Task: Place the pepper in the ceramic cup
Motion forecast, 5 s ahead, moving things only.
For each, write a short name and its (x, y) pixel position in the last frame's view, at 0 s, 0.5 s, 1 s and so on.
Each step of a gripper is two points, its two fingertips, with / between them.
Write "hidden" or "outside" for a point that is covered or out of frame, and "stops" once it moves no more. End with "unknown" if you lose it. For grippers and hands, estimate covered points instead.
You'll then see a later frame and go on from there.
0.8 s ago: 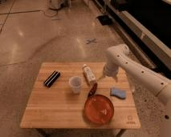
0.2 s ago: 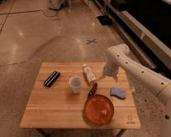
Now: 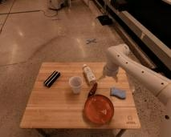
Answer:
dark red pepper: (93, 90) (93, 90) (93, 90) (93, 90) (93, 90) (93, 89) (94, 88) (95, 86) (94, 84) (89, 82) (81, 80)
robot's right gripper: (114, 81)/(96, 81) (114, 81)/(96, 81) (114, 81)/(96, 81) (113, 81)/(96, 81) (107, 84)/(91, 83) (104, 87)/(89, 86) (98, 89)/(92, 89) (95, 85)/(94, 85) (93, 79)/(92, 79) (87, 77)/(86, 77) (77, 75)/(76, 75)

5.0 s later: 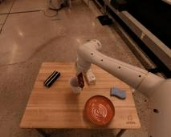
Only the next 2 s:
dark red pepper: (81, 80) (72, 78) (73, 77) (75, 76) (76, 83)
robot's right gripper: (77, 75)/(76, 75) (69, 73)/(67, 73) (69, 71)/(67, 72) (75, 68)/(64, 71) (79, 69)/(64, 72)

